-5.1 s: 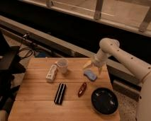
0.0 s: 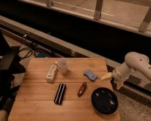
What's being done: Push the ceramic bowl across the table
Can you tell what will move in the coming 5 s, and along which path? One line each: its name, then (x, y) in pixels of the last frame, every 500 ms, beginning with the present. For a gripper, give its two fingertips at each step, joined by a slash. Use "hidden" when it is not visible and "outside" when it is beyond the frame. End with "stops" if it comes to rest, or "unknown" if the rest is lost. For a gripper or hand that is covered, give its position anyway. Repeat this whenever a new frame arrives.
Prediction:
robot's right gripper: (102, 81)/(117, 88) (105, 82)/(120, 89) (107, 82)/(122, 90) (109, 84)/(121, 90) (120, 86)/(123, 87) (126, 93)/(127, 94) (123, 91)/(130, 95) (124, 94)/(127, 95) (125, 94)/(128, 95) (128, 103)/(131, 104) (122, 101)/(134, 107)

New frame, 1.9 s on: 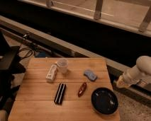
robot's right gripper: (117, 85)/(122, 88) (127, 92)/(128, 93) (123, 92)/(129, 95) (124, 94)/(127, 95) (125, 93)/(128, 95) (127, 101)/(130, 103) (124, 103)/(134, 108) (122, 104)/(135, 110) (125, 104)/(128, 105) (127, 108)/(128, 108) (121, 108)/(122, 109)

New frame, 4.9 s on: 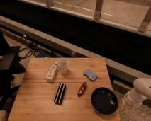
black ceramic bowl: (105, 101) (101, 100) (99, 100) (98, 100) (97, 100) (97, 100) (97, 100) (97, 100) (95, 99) (94, 99) (93, 99)
robot's right gripper: (123, 109)/(124, 109) (116, 107)/(118, 108) (112, 104)/(113, 104) (105, 101)/(106, 102) (110, 101)/(111, 101) (125, 103)/(126, 104) (126, 104)/(127, 104) (119, 105)/(120, 105) (113, 105)/(114, 105) (107, 104)/(108, 104) (104, 103)/(105, 103)

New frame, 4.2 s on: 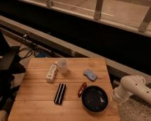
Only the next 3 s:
black ceramic bowl: (95, 99) (94, 99) (93, 99) (92, 99) (91, 100) (91, 100) (90, 100)
robot's right gripper: (111, 104)/(112, 104) (105, 104)/(106, 104) (107, 102)/(108, 102) (113, 100)/(114, 100) (115, 101)/(116, 101) (108, 103)/(109, 103) (104, 104)/(105, 104)

